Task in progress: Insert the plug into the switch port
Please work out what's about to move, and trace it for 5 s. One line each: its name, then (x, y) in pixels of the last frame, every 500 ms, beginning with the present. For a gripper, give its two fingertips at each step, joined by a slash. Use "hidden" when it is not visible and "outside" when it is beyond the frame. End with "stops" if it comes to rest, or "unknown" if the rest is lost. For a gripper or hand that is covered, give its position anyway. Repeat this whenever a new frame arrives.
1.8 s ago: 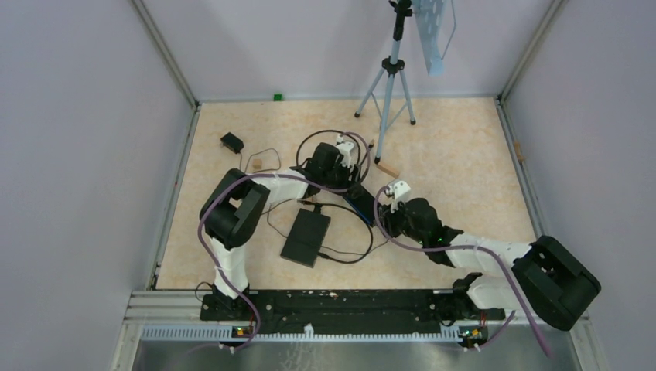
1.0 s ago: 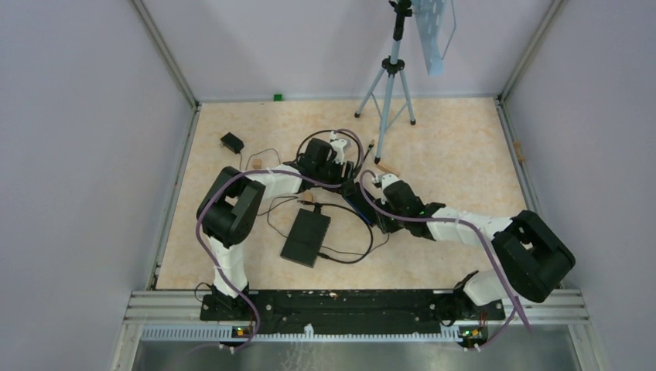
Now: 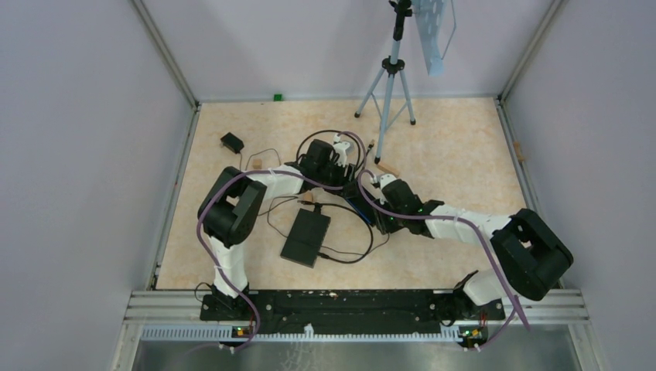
robot's left gripper: (345, 190)/(357, 195) (345, 191)/(357, 196) (349, 193)/(359, 197) (354, 194)/(361, 200) (357, 193)/(364, 199) (346, 194)/(357, 198) (320, 177)/(338, 180) (296, 185)/(321, 186) (334, 170)/(350, 173) (371, 174)/(378, 177) (366, 191)/(370, 192)
robot's right gripper: (378, 226)/(386, 223) (383, 227)/(386, 226) (381, 228)/(382, 227) (383, 230)/(384, 229) (383, 231)/(384, 230) (380, 216)/(388, 211) (375, 206)/(391, 205) (367, 189)/(389, 200) (375, 228)/(387, 234) (376, 230)/(378, 231) (381, 222)/(382, 223)

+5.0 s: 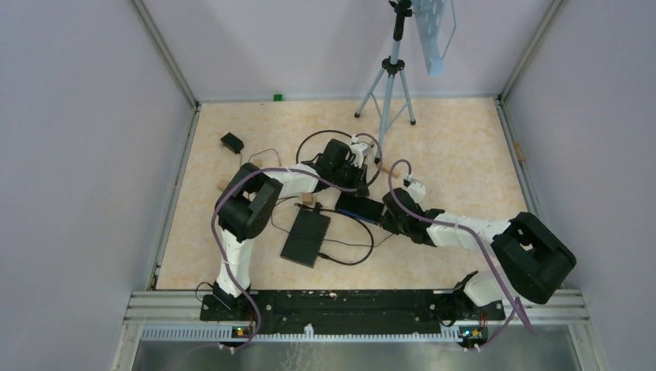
small black network switch: (360, 207) (347, 209) (352, 209) stops
thin black power cord: (308, 205) (301, 195) (297, 191) (297, 191) (297, 191) (297, 191) (297, 188) (295, 179) stops
robot's left gripper: (364, 192)/(368, 194) (341, 192)/(346, 193) (325, 185)/(335, 186) (316, 164)/(333, 166) (317, 204)/(337, 215) (326, 213)/(341, 224) (332, 209)/(333, 210) (332, 153)/(332, 153) (287, 155)/(288, 155) (277, 158)/(294, 162) (269, 156)/(296, 157)
robot's right gripper: (382, 221)/(383, 221) (369, 193)/(370, 193) (355, 182)/(357, 182) (359, 186)/(370, 181) (368, 205)/(380, 201) (369, 207)/(381, 203) (370, 207)/(382, 203) (374, 211)/(385, 207) (375, 213)/(387, 209) (359, 216)/(371, 208) (330, 207)/(336, 193)

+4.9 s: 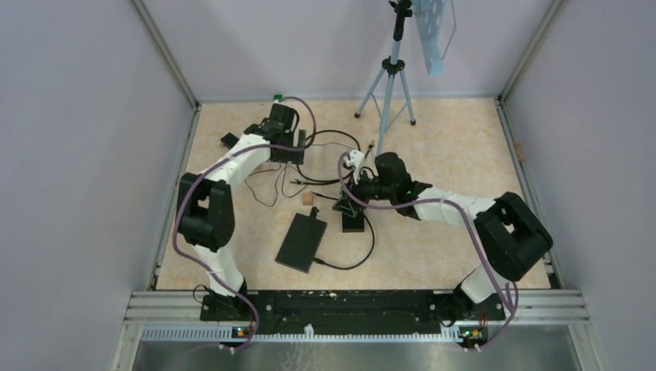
short black network cable with plug: (347, 233) (347, 233) (347, 233) (354, 241) (357, 250) (358, 257) (362, 251) (366, 249) stops
thin black power cord: (292, 174) (293, 181) (294, 184) (296, 185) (298, 186) (299, 187) (301, 187) (300, 185) (294, 177) (293, 166) (292, 164)
robot's left gripper: (269, 159)/(296, 161) (266, 164)/(294, 165) (266, 169)/(293, 169) (275, 172)/(301, 173) (323, 194)/(343, 205) (322, 204)/(342, 217) (324, 211)/(341, 223) (325, 217)/(334, 222) (330, 168)/(330, 168) (278, 164)/(284, 164) (270, 162)/(294, 163)
robot's right gripper: (333, 207)/(340, 193) (322, 203)/(325, 189) (321, 205)/(322, 201) (333, 206)/(333, 205) (357, 229)/(357, 228) (361, 226)/(362, 225) (373, 214)/(374, 214) (386, 213)/(387, 213) stops

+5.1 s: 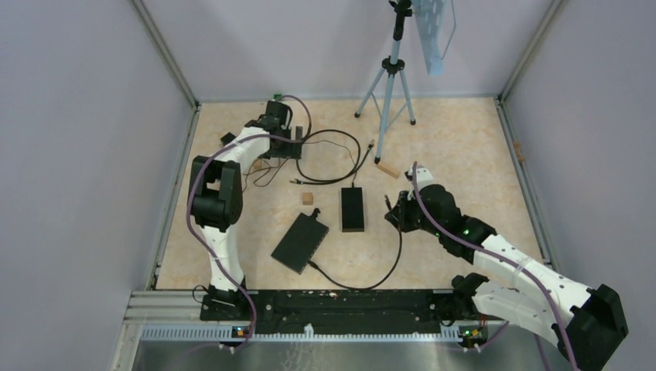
short black network cable with plug: (367, 249) (366, 249) (366, 249) (365, 249) (366, 247) (368, 245) (369, 245) (370, 246) (369, 247) (368, 244) (371, 231)
robot's left gripper: (270, 158)/(295, 158) (281, 153)/(305, 153) (288, 161)/(309, 161) (284, 147)/(309, 145) (327, 144)/(346, 151) (362, 164)/(372, 168) (369, 161)/(379, 163) (356, 159)/(366, 158) (354, 163)/(364, 163) (352, 151)/(365, 150) (340, 131)/(354, 140)
robot's right gripper: (387, 215)/(388, 215) (385, 215)/(386, 215) (384, 216)/(385, 216) (383, 216)/(384, 215) (384, 207)/(385, 207) (390, 208)/(391, 208) (391, 210)/(392, 210) (391, 211)/(392, 211) (391, 212)/(392, 212) (385, 211)/(385, 210) (380, 191)/(381, 190)

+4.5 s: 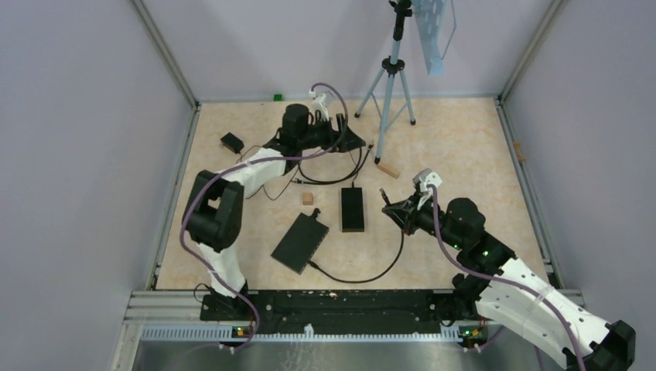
large flat black box: (299, 243) (306, 242) (311, 241) stops
short black network cable with plug: (368, 243) (371, 230) (371, 224) (365, 231) (362, 235) (360, 237) (360, 237) (361, 238) (361, 239) (363, 242) (365, 246)
robot's left gripper: (350, 142)/(364, 142) (337, 137)/(349, 148) (329, 150)/(339, 173) (335, 174)/(341, 199) (337, 185)/(337, 216) (354, 205)/(350, 237) (353, 205)/(352, 233) (351, 200)/(353, 219) (355, 212)/(355, 215) (354, 215)/(354, 219) (349, 229)/(348, 233)
robot's right gripper: (384, 206)/(385, 206) (377, 191)/(378, 189) (369, 187)/(369, 186) (361, 206)/(362, 204) (359, 211)/(360, 209) (349, 218)/(350, 217) (353, 210)/(354, 209) (356, 209)/(356, 207) (355, 211)/(356, 209) (350, 220)/(355, 212) (345, 233)/(347, 226)

